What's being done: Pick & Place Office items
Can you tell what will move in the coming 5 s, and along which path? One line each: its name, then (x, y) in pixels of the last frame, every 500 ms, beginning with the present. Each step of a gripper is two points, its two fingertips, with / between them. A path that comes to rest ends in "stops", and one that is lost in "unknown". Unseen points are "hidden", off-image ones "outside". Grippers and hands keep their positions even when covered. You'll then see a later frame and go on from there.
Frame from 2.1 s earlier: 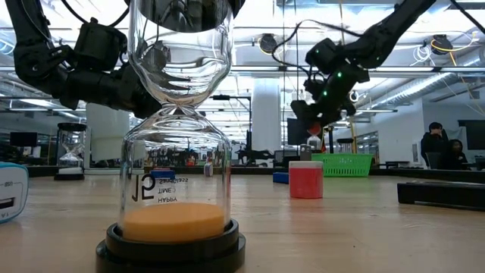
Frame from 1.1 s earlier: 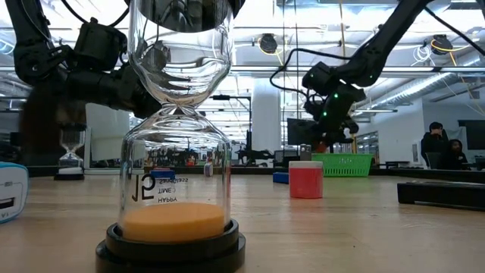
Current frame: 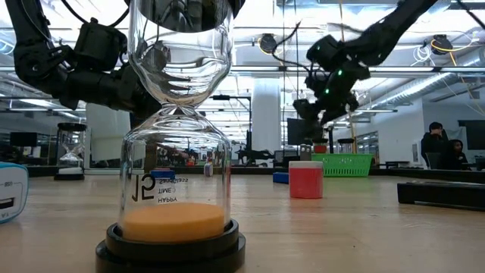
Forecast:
blue block eraser: (162, 174) (162, 174) (162, 174) (162, 174) (162, 174) (162, 174) (162, 174) (162, 174) (163, 174) (162, 159) (106, 125)
robot's left gripper: (195, 111)/(195, 111) (195, 109)/(195, 108) (198, 108)/(198, 107) (206, 102)/(206, 101) (211, 104)/(211, 104) (164, 112)/(164, 112) (165, 126)/(169, 124) (159, 158)/(163, 163) (156, 177)/(158, 182) (154, 176)/(153, 177) (125, 120)/(117, 117)
robot's right gripper: (306, 125)/(321, 123) (296, 113)/(297, 114) (310, 91)/(310, 91) (311, 92)/(311, 92) (311, 92)/(311, 93) (311, 97)/(311, 97) stops

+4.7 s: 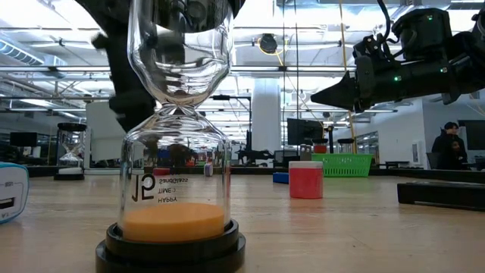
blue block eraser: (161, 154) (78, 110) hidden hidden hidden hidden hidden hidden hidden hidden hidden
robot's left gripper: (147, 156)/(145, 156) (91, 115)/(76, 110) outside outside outside outside (92, 84)/(86, 78) (176, 78)/(175, 76) (190, 67)/(190, 66) (207, 63)/(206, 62) (208, 70)/(208, 70)

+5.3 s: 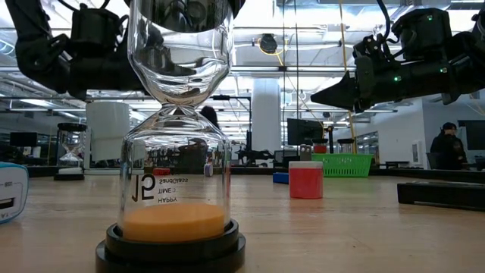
robot's left gripper: (202, 76)/(202, 76) (201, 81)/(200, 80) (201, 85)/(201, 84) (201, 86)/(200, 86) (201, 88)/(200, 87) stops
robot's right gripper: (311, 96)/(311, 97) (310, 63)/(311, 64) (297, 102)/(297, 102) (321, 103)/(321, 103) (322, 90)/(324, 94) (314, 129)/(315, 138) (294, 156)/(301, 157) (305, 172)/(306, 172) (317, 168)/(308, 164) (306, 163)/(297, 165) (308, 166)/(302, 167)

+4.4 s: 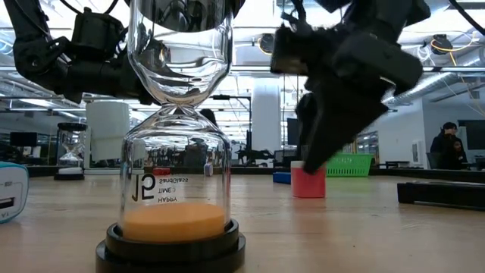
pink container with white lid: (308, 179) (306, 179) (304, 180) (305, 147) (406, 72) hidden hidden hidden hidden hidden hidden
robot's right gripper: (305, 164)/(296, 165) (309, 165)/(302, 166) (306, 173)/(297, 172) (302, 169)/(296, 169) (395, 58)/(384, 74) outside outside outside outside outside outside

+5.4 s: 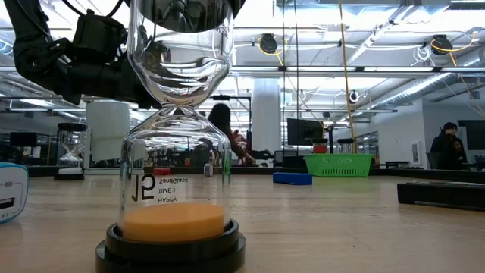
robot's left gripper: (199, 98)/(199, 97) (199, 98)/(199, 97) (199, 98)/(199, 97) (198, 101)/(198, 100) (200, 97)/(200, 97) (183, 99)/(181, 99) (187, 132)/(187, 131) (180, 147)/(181, 147) (167, 144)/(170, 144) (150, 149)/(164, 150) (147, 157)/(164, 158)
robot's right gripper: outside outside outside outside (370, 109)/(370, 109) (307, 101)/(307, 101) (307, 120)/(308, 120) (308, 120)/(308, 120) (313, 117)/(313, 117) (320, 117)/(320, 117) (320, 117)/(320, 117)

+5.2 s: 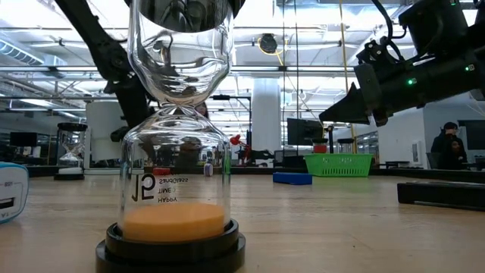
robot's left gripper: (149, 166)/(166, 168) (148, 172)/(161, 175) (154, 175)/(163, 177) (150, 176)/(150, 179) (166, 170)/(167, 174) (169, 169)/(172, 171) (169, 178)/(172, 181) (148, 147)/(145, 147) (16, 74)/outside outside outside

